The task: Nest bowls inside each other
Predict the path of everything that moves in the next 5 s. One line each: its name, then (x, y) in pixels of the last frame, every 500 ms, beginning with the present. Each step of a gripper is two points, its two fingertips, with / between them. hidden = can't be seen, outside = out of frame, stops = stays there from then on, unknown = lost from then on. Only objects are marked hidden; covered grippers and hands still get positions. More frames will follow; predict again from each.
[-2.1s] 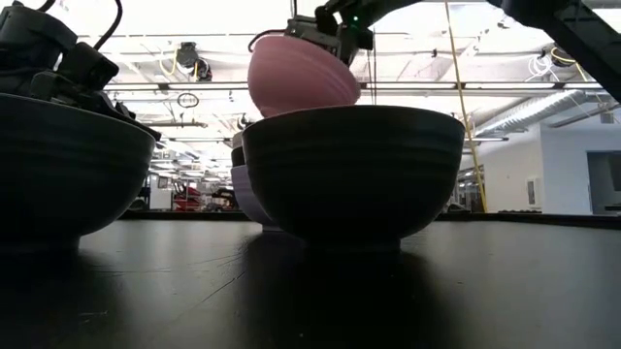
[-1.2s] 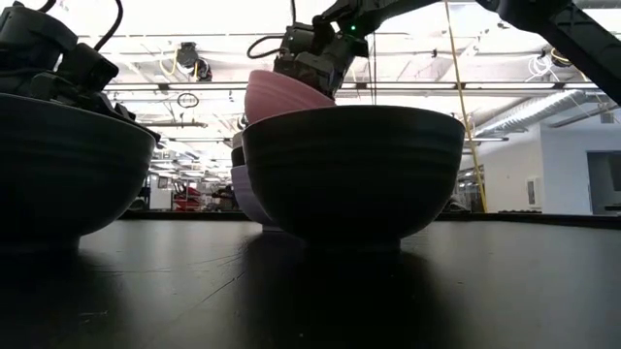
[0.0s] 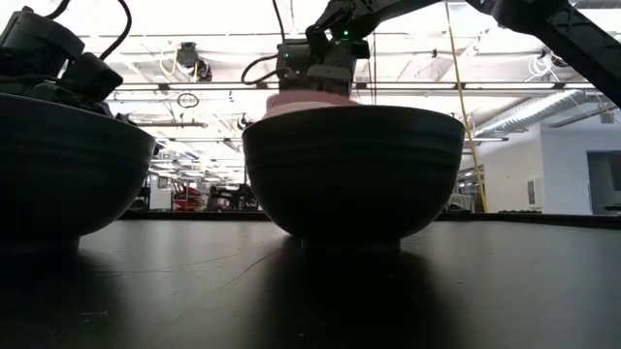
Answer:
pink bowl: (313, 123) (321, 109) (318, 112) (324, 124) hidden (337, 125) (352, 123) (369, 119) (377, 112) (377, 120) (374, 122)
right gripper: (322, 140)/(317, 135) (326, 125)/(321, 120) (324, 127)/(319, 123) (328, 144)/(323, 140) (331, 153)/(326, 148) (333, 146)/(329, 141) (352, 139)/(348, 134) (371, 132)/(367, 127) (374, 127)/(369, 122) (372, 135)/(367, 130) (369, 137)/(365, 132)

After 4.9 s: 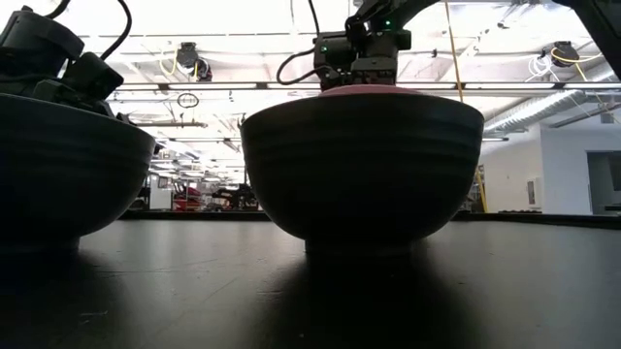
pink bowl: (374, 121) (374, 125) (372, 122) (370, 121) (366, 123) (365, 127) (365, 127) (364, 125) (362, 122) stops
right gripper: (370, 136)/(365, 131) (369, 141)/(364, 136) (366, 141)/(361, 136) (364, 142)/(359, 138) (361, 144)/(356, 139) (359, 147)/(354, 142) (357, 147)/(352, 142) (357, 147)/(352, 142) (356, 145)/(351, 140) (354, 142)/(349, 137) (353, 139)/(348, 134)

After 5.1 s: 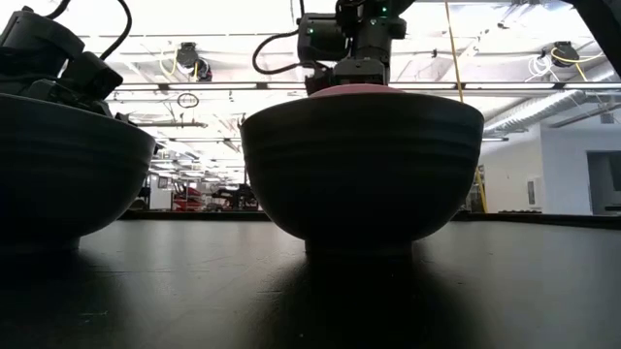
pink bowl: (359, 121) (354, 122) (354, 124) (354, 126) hidden hidden hidden (371, 118) (377, 111) (375, 118) (372, 124)
right gripper: (353, 139)/(348, 134) (356, 132)/(348, 127) (359, 131)/(351, 129) (361, 131)/(353, 132) (362, 115)/(355, 121) (366, 108)/(359, 115) (370, 115)/(362, 119) (373, 121)/(365, 120) (375, 119)/(369, 116) (370, 129)/(365, 125) (367, 136)/(361, 132)

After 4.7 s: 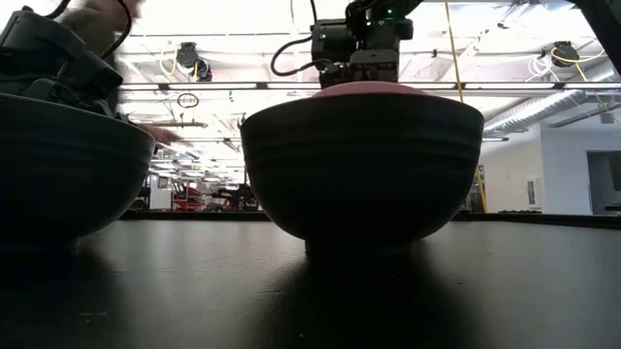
right gripper: (369, 133)/(363, 129) (366, 138)/(360, 134) (363, 141)/(357, 137) (363, 141)/(357, 137) (364, 142)/(358, 139) (363, 142)/(358, 138) (362, 140)/(356, 137) (363, 135)/(355, 133) (363, 140)/(355, 138) (366, 153)/(358, 149) (369, 132)/(359, 131)

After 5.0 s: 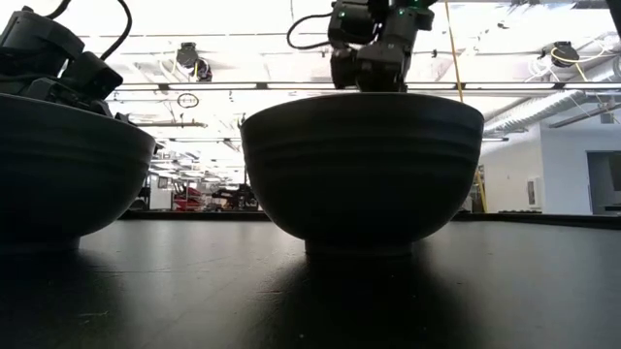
left gripper: (150, 155)/(162, 147) (150, 155)/(162, 147) (150, 155)/(162, 147) (150, 155)/(162, 147) (150, 155)/(162, 147) (172, 104)/(172, 110) (211, 71)/(214, 80) (260, 56)/(264, 67) (323, 68)/(328, 79) (363, 91)/(367, 101) (357, 110)/(361, 118)
right gripper: (369, 132)/(359, 131) (382, 115)/(371, 118) (384, 135)/(374, 133) (385, 142)/(376, 139) (380, 142)/(372, 138) (379, 141)/(372, 137) (376, 111)/(377, 114) (391, 96)/(399, 104) (434, 105)/(445, 115) (467, 102)/(474, 117) (480, 93)/(472, 109)

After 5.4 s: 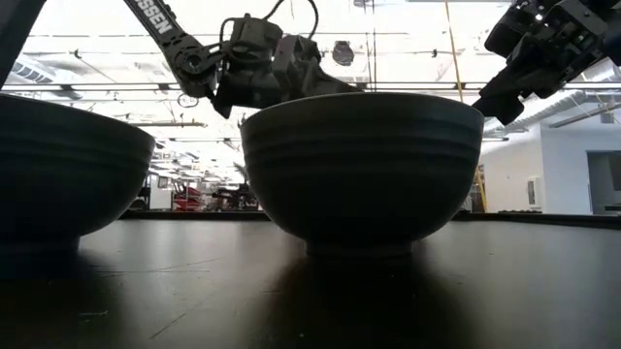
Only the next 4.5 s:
left gripper: (364, 92)/(369, 103) (297, 42)/(307, 54) (249, 29)/(261, 43) (242, 28)/(254, 43) (225, 33)/(238, 47) (191, 38)/(207, 50) (153, 34)/(170, 45) (134, 59)/(153, 73) (100, 52)/(128, 70) (78, 15)/(114, 25)
right gripper: (479, 92)/(471, 108) (461, 89)/(454, 106) (444, 73)/(425, 93) (437, 71)/(420, 91) (452, 60)/(434, 80) (494, 40)/(473, 62) (532, 29)/(502, 53) (519, 69)/(491, 90) (522, 56)/(493, 80) (522, 56)/(493, 80)

